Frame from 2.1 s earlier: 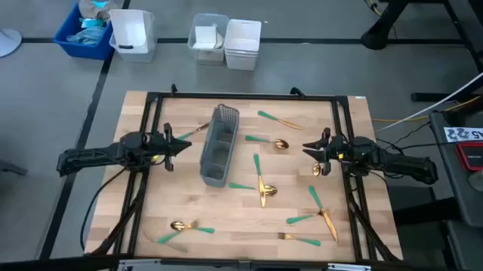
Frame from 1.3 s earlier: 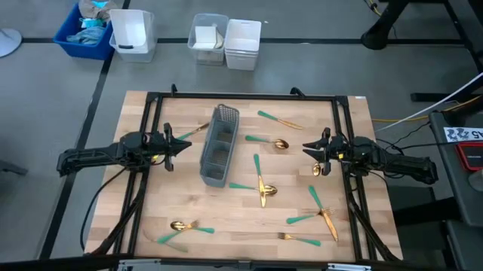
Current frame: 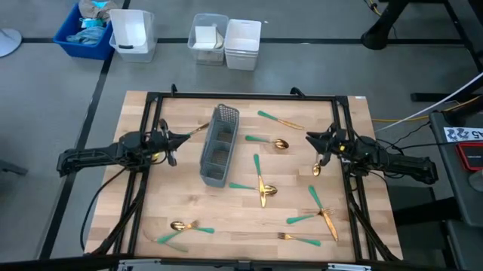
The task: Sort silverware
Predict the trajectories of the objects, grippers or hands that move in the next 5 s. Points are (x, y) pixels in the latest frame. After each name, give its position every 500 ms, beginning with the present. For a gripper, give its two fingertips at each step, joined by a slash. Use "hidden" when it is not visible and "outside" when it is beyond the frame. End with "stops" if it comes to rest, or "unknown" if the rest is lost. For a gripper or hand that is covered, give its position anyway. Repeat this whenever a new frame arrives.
robot's left gripper: (190, 136)/(190, 136) (188, 141)/(188, 141) (198, 151)/(198, 151) (189, 127)/(189, 127) (189, 126)/(189, 126) (191, 128)/(193, 131) (193, 130)/(195, 133) (193, 131)/(194, 134) (190, 134)/(190, 136) (182, 140)/(183, 141) (184, 137)/(186, 139)

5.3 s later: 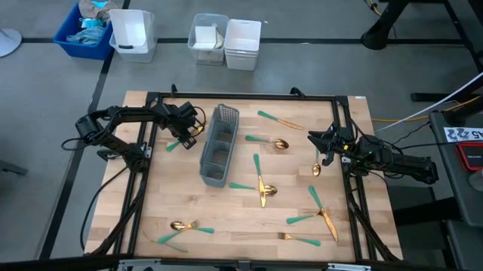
green-handled gold knife: (184, 139) (184, 139) (184, 139) (189, 133) (192, 128) (192, 126) (192, 126) (193, 127) (192, 128) (185, 131) (183, 134)
robot's left gripper: (185, 136)/(186, 138) (185, 137)/(185, 138) (185, 137)/(186, 138) (190, 131)/(191, 132) (192, 126)/(194, 127) (191, 124)/(191, 124) (191, 123)/(192, 124) (192, 126)/(194, 129) (187, 130)/(188, 132) (177, 138)/(179, 139) (177, 139)/(179, 141)

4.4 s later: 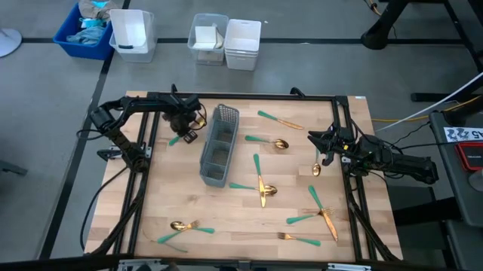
robot's left gripper: (179, 136)/(180, 137) (177, 139)/(179, 141) (177, 138)/(179, 140) (178, 138)/(179, 140) (179, 137)/(180, 139) (179, 135)/(182, 139) (179, 136)/(182, 139) (184, 132)/(187, 135) (189, 132)/(192, 135) (195, 128)/(197, 132) (193, 130)/(196, 133)

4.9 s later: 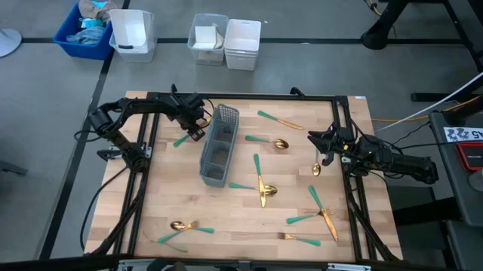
green-handled gold knife: (192, 133) (188, 135) (185, 136) (183, 136) (183, 137) (183, 137) (183, 136) (184, 132) (185, 127) (186, 122) (186, 118)
robot's left gripper: (193, 129)/(196, 132) (190, 132)/(192, 135) (183, 137)/(184, 138) (181, 139)/(182, 140) (181, 138)/(182, 139) (181, 138)/(182, 140) (182, 135)/(183, 136) (183, 131)/(184, 132) (183, 126)/(184, 127) stops

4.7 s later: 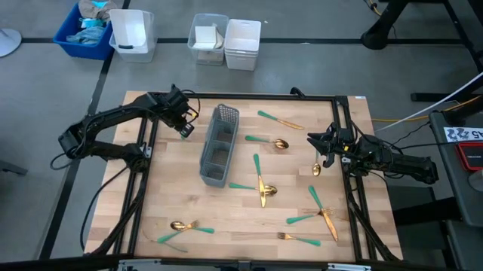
green-handled gold knife: (186, 120) (185, 117) (184, 113) (184, 110) (187, 106) (191, 104) (198, 108) (203, 119) (205, 132) (207, 144) (209, 155)
robot's left gripper: (183, 125)/(184, 126) (183, 125)/(184, 126) (184, 123)/(185, 124) (186, 115)/(187, 116) (187, 110)/(188, 111) (191, 105)/(192, 106) (199, 110)/(199, 112) (208, 129)/(208, 130) (219, 145)/(219, 147) (221, 149)/(221, 151) (220, 153)/(220, 155)

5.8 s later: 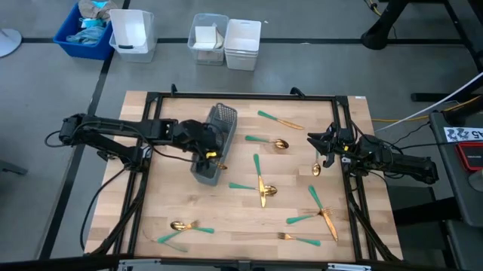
robot's left gripper: (222, 151)/(223, 155) (226, 143)/(226, 147) (221, 146)/(221, 151) (213, 179)/(211, 184) (213, 178)/(211, 184) (214, 176)/(212, 182) (213, 175)/(212, 181) (214, 174)/(212, 180) (214, 174)/(212, 180) (215, 168)/(214, 173) (215, 166)/(214, 172)
robot's right gripper: (307, 139)/(308, 135) (308, 135)/(309, 131) (305, 132)/(307, 128) (283, 141)/(284, 136) (269, 148)/(270, 144) (271, 141)/(273, 137) (272, 143)/(273, 139) (272, 143)/(273, 140) (273, 144)/(273, 143) (273, 140)/(273, 140) (276, 134)/(276, 134)

